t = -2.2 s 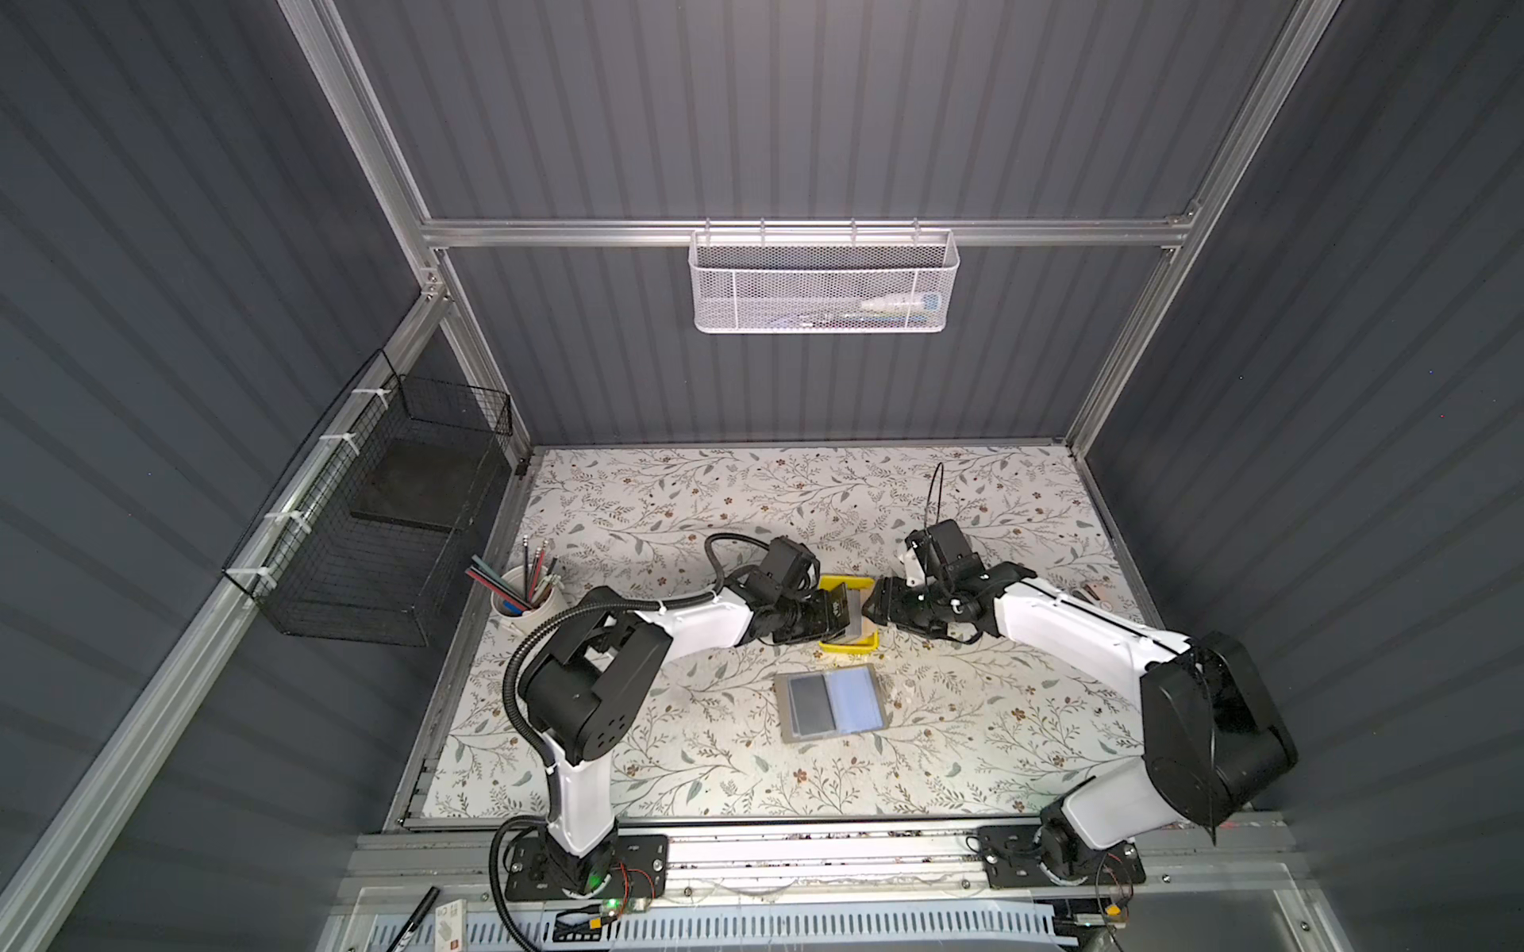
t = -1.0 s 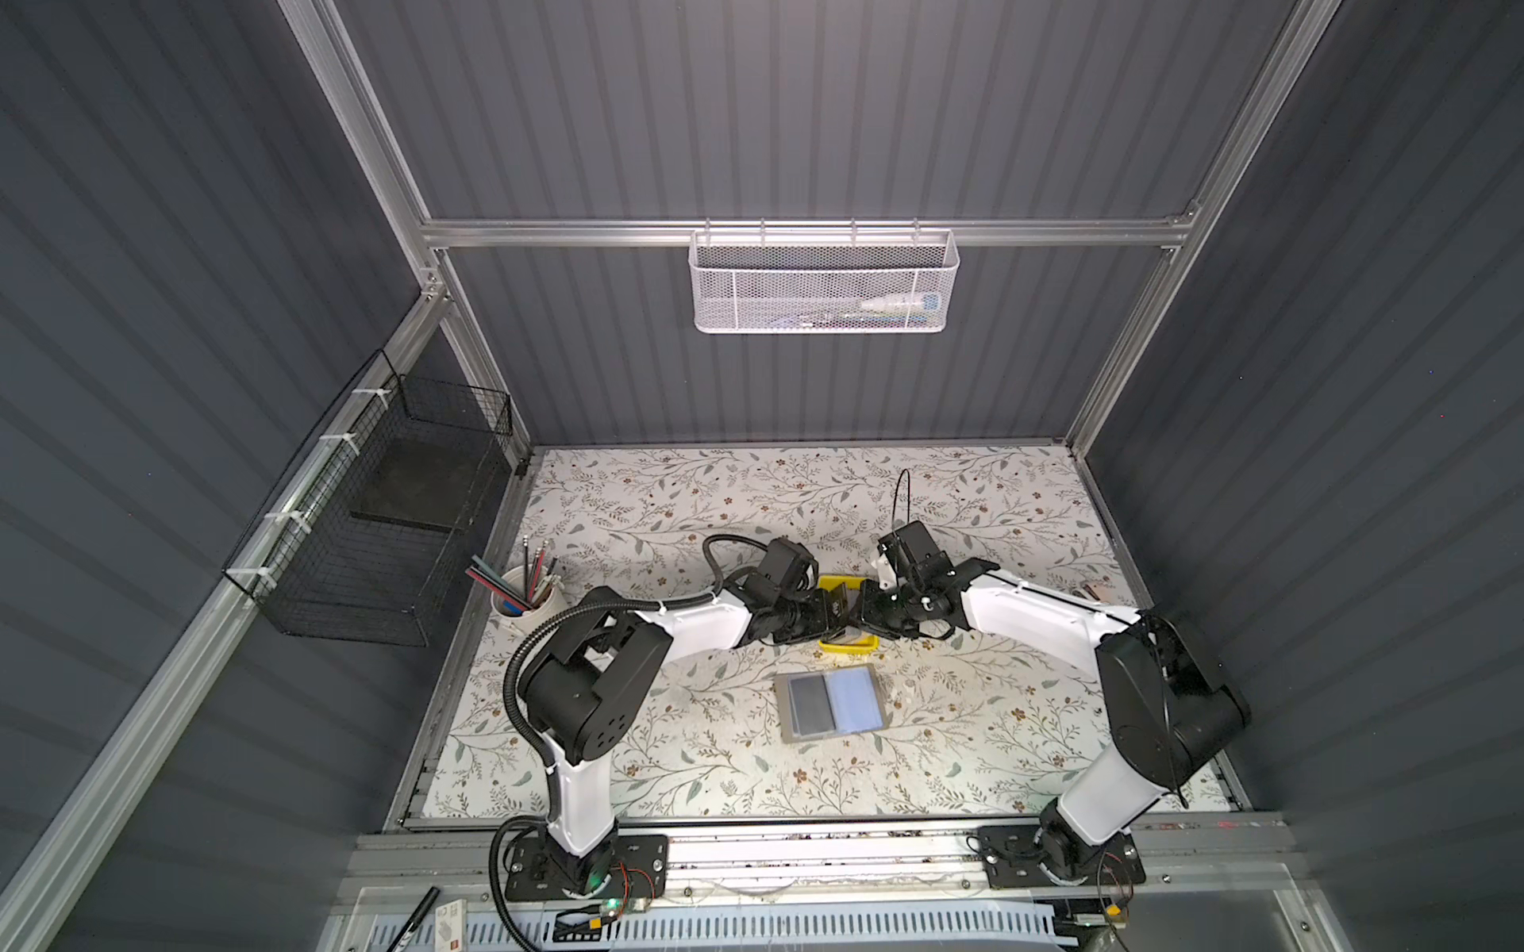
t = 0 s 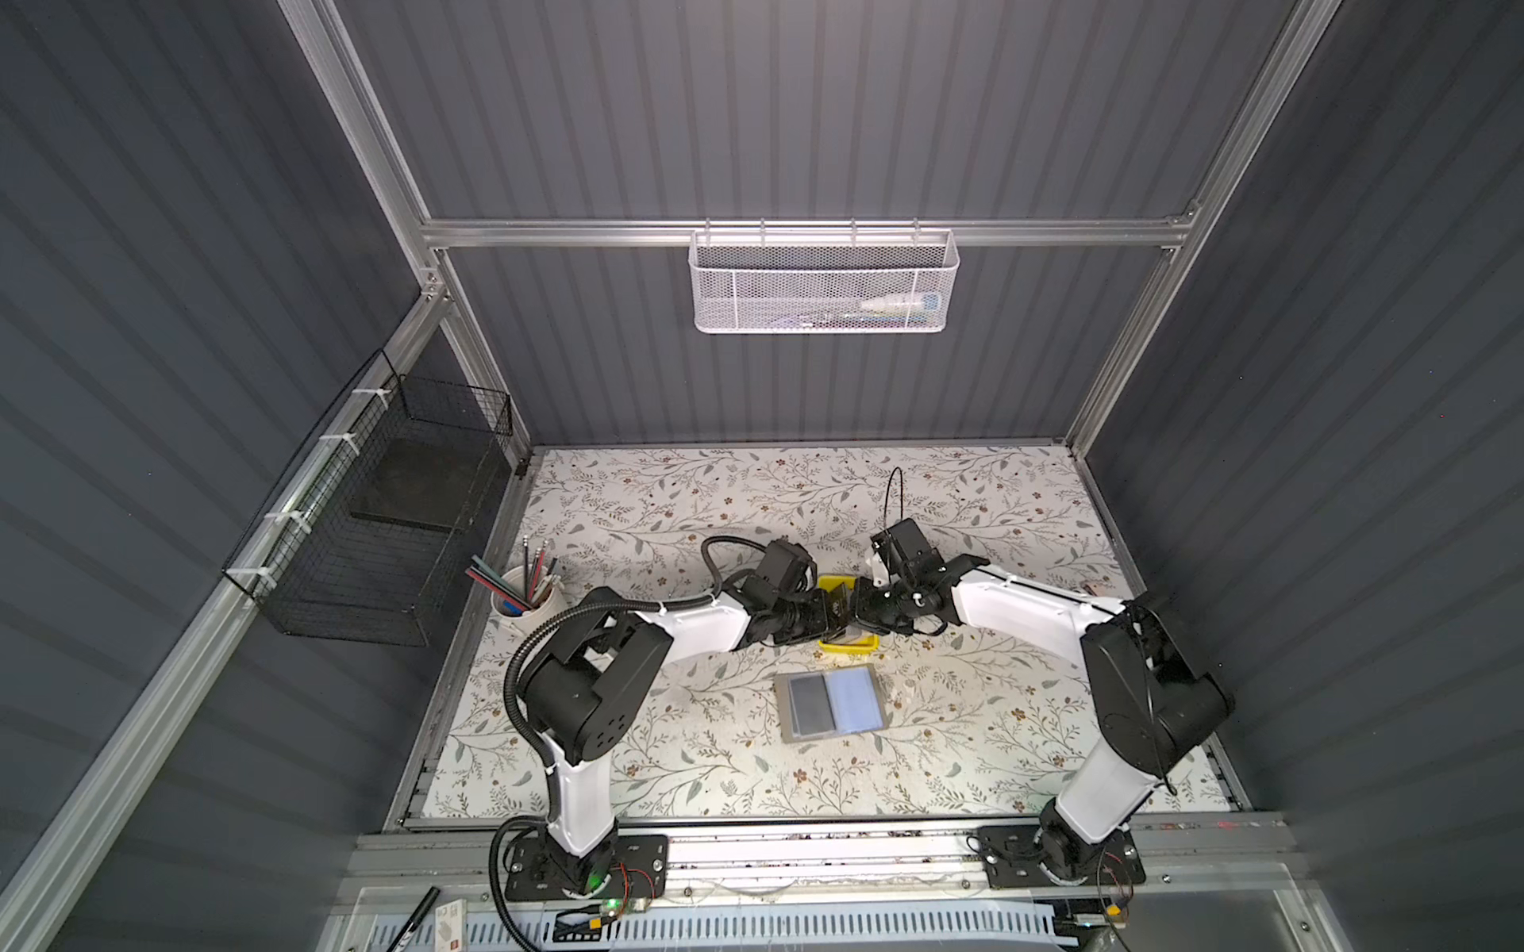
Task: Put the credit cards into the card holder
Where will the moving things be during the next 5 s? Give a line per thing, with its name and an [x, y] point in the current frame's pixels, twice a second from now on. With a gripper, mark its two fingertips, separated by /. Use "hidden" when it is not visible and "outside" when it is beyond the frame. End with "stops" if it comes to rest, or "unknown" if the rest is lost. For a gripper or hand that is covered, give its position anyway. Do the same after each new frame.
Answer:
black credit card: [838, 609] [849, 615] [860, 620] [872, 626] [876, 650] [876, 666] [872, 664] [870, 662] [865, 662] [860, 662] [848, 666]
robot's left gripper: [834, 626]/[840, 624] [828, 631]/[834, 629] [812, 653]/[821, 651] [816, 670]/[824, 667] [829, 696]/[837, 694] [833, 702]/[842, 700] [842, 700]/[848, 696] [847, 692]/[851, 688] stops
robot's right gripper: [848, 615]/[849, 615] [852, 609]/[852, 609] [865, 619]/[865, 619] [883, 637]/[883, 637] [893, 667]/[893, 667] [895, 689]/[895, 689] [892, 684]/[892, 684] [891, 682]/[891, 682] [883, 687]/[883, 687] [881, 689]/[883, 690] [894, 693]/[902, 700]

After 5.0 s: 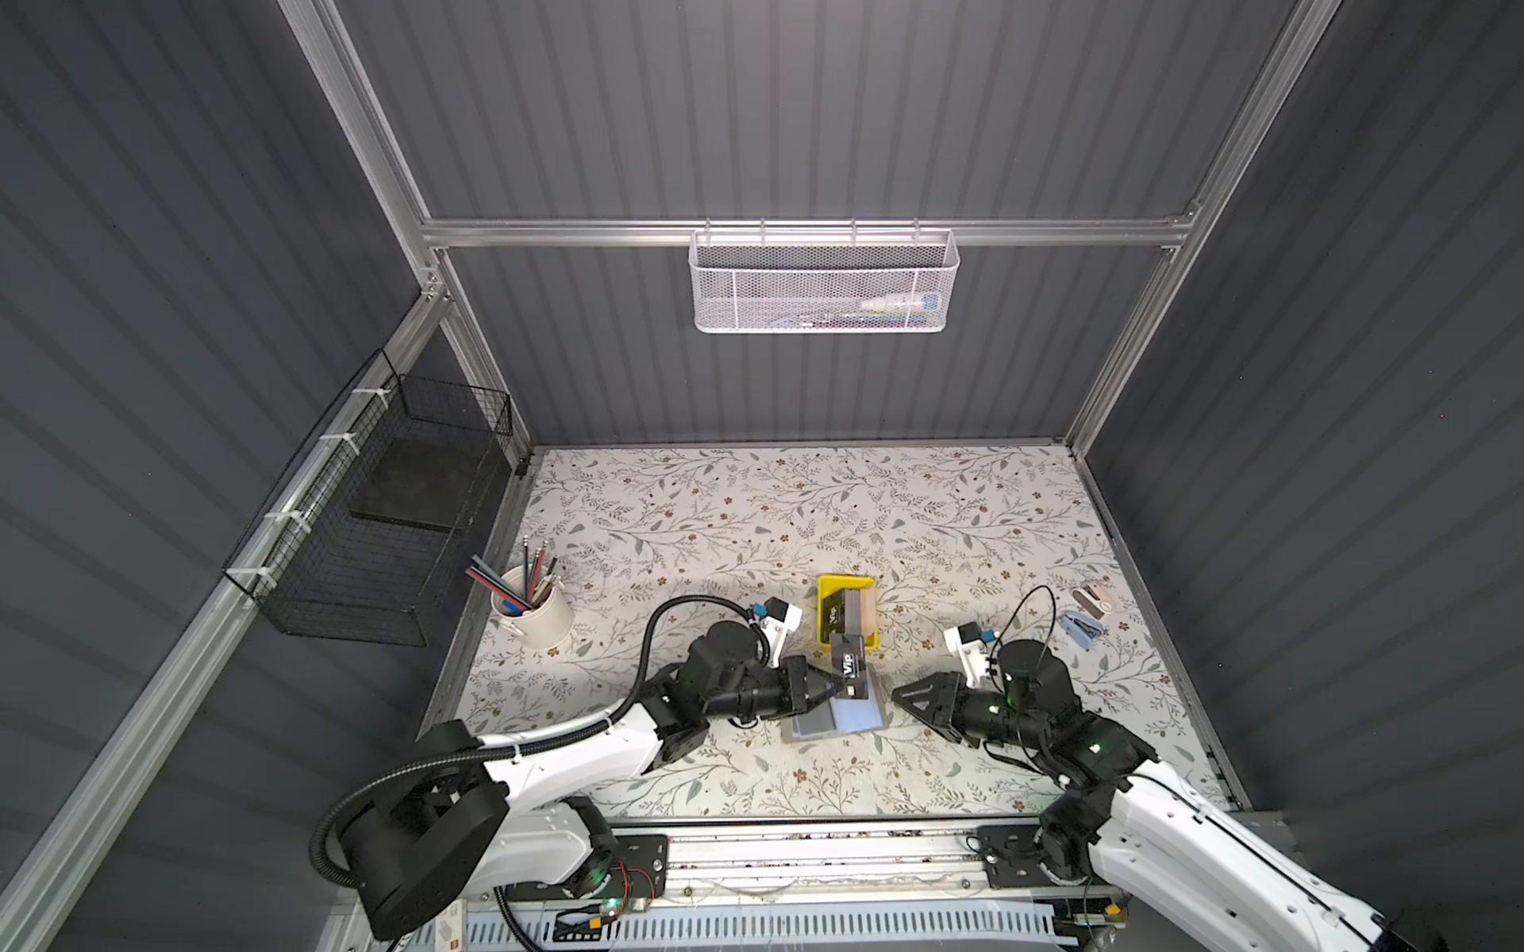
black credit card: [848, 666] [826, 693] [824, 697] [824, 697] [823, 696] [818, 699] [810, 697] [822, 698] [843, 687] [835, 686] [825, 688]
robot's left gripper: [843, 686]/[843, 686] [819, 710]/[820, 710] [817, 714]/[818, 714] [813, 713]/[814, 713] [820, 714]/[820, 714] [815, 713]/[816, 713] [813, 711]/[813, 711] [821, 718]/[821, 717] [840, 702]/[840, 702] [826, 707]/[826, 706] [818, 707]/[819, 707]

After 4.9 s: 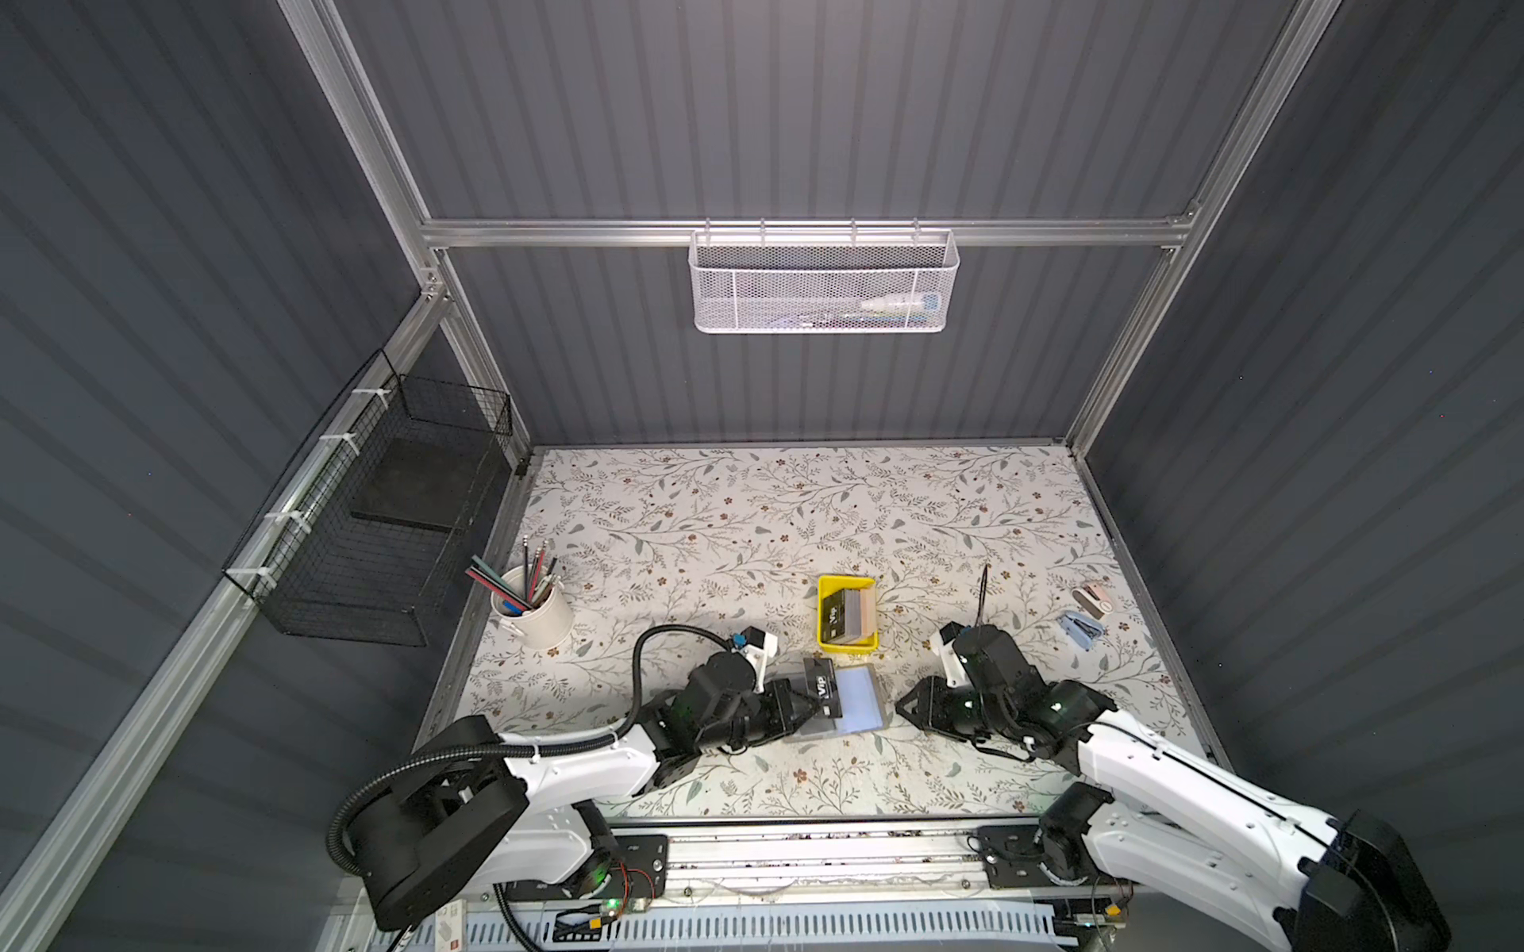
robot's right gripper: [896, 704]/[910, 709] [896, 704]/[910, 708] [891, 700]/[901, 703] [884, 704]/[894, 708] [876, 717]/[885, 720] stops

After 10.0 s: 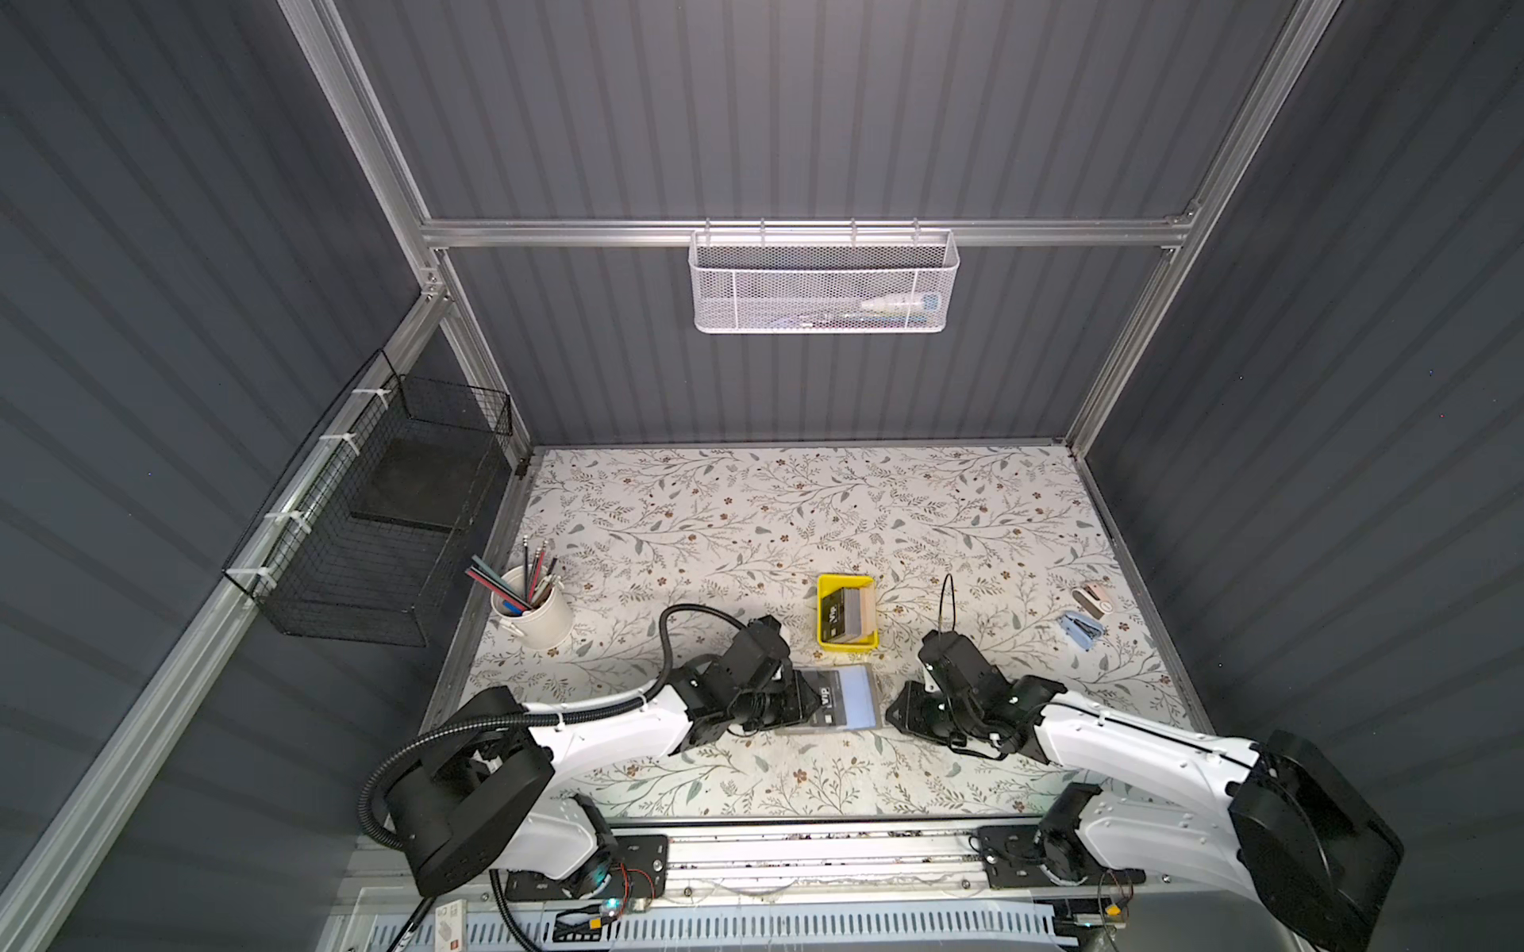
black credit card: [817, 697] [817, 697] [817, 697] [818, 697] [822, 697] [826, 697] [831, 697] [841, 695] stops
robot's left gripper: [807, 705]/[821, 702] [807, 705]/[821, 701] [803, 710]/[818, 707] [801, 712]/[815, 710] [810, 712]/[823, 710] [812, 711]/[823, 709] [815, 707]/[822, 706] [825, 704]/[828, 703] [832, 702]/[833, 702] [829, 699]/[832, 699] [792, 680]/[799, 678]

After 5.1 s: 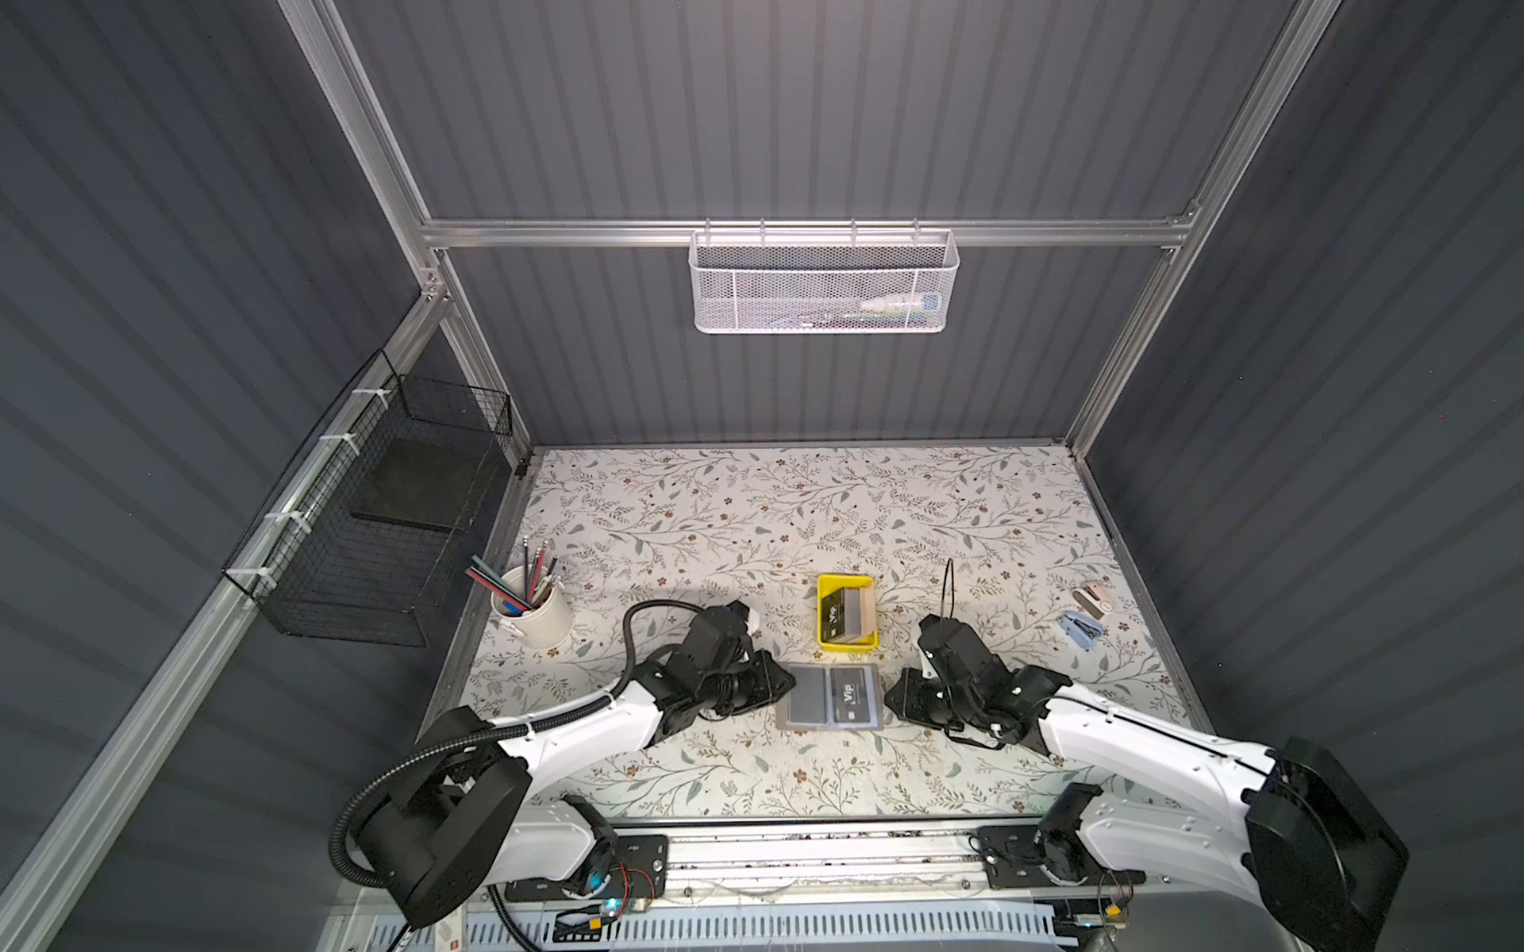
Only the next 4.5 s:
robot's left gripper: [788, 685]/[795, 682] [761, 701]/[769, 697] [756, 708]/[767, 701] [761, 711]/[773, 703] [767, 711]/[780, 702] [783, 712]/[796, 704] [797, 708]/[809, 700] [807, 700]/[821, 692] [824, 697]/[841, 689] [843, 706]/[861, 700]

